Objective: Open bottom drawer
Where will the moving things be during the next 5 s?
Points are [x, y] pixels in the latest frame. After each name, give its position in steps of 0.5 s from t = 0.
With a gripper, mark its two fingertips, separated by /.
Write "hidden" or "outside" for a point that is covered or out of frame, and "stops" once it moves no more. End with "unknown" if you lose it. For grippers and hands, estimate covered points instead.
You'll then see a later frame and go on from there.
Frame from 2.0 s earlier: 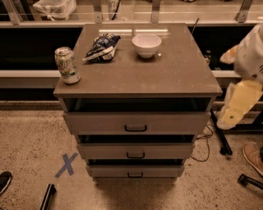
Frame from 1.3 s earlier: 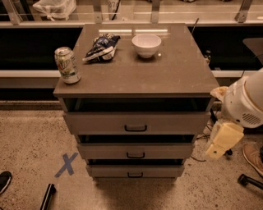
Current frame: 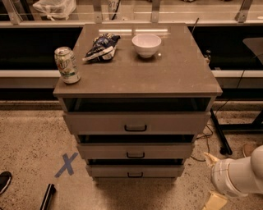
robot gripper with yellow fingers: [205, 154]/[201, 208] [195, 154]/[193, 207] [185, 154]/[185, 204] [179, 154]/[180, 201] [183, 156]/[183, 200] [182, 160]/[182, 202] [172, 165]/[174, 207] [168, 167]/[170, 207] [165, 166]/[166, 203] [162, 163]/[163, 197] [159, 163]/[159, 189]

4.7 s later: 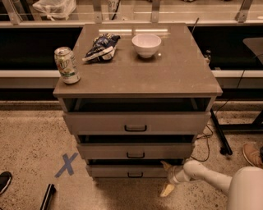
grey drawer with black handle: [135, 170] [135, 170] [135, 171] [135, 172] [135, 173] [135, 174] [135, 174] [135, 174] [135, 175] [135, 176] [135, 179]
robot gripper with yellow fingers: [162, 162]/[162, 196] [160, 164]/[160, 191] [160, 168]/[160, 196] [161, 169]/[163, 201] [162, 170]/[165, 205] [163, 170]/[166, 208] [160, 170]/[163, 205] [157, 171]/[159, 201] [156, 173]/[157, 196] [155, 176]/[156, 194] [155, 182]/[157, 196]

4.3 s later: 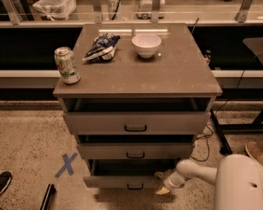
grey drawer with black handle: [135, 175] [135, 178] [135, 179] [135, 179] [135, 179] stops
robot gripper with yellow fingers: [155, 174]/[156, 193] [155, 180]/[156, 195] [156, 178]/[158, 199] [157, 171]/[161, 204] [159, 170]/[162, 206] [157, 179]/[158, 207] [158, 178]/[159, 208] [159, 174]/[160, 207] [160, 176]/[161, 192] [161, 178]/[162, 181] [158, 180]/[159, 182]

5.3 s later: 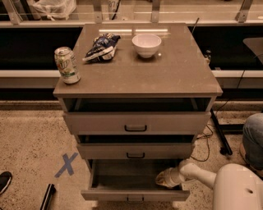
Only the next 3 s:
grey drawer with black handle: [135, 181] [135, 183] [135, 186] stops
robot gripper with yellow fingers: [156, 180]/[157, 183] [153, 184]/[153, 187] [151, 194]/[152, 197] [152, 194]/[153, 197] [155, 187]/[156, 190] [163, 174]/[162, 190] [173, 169]/[169, 207]

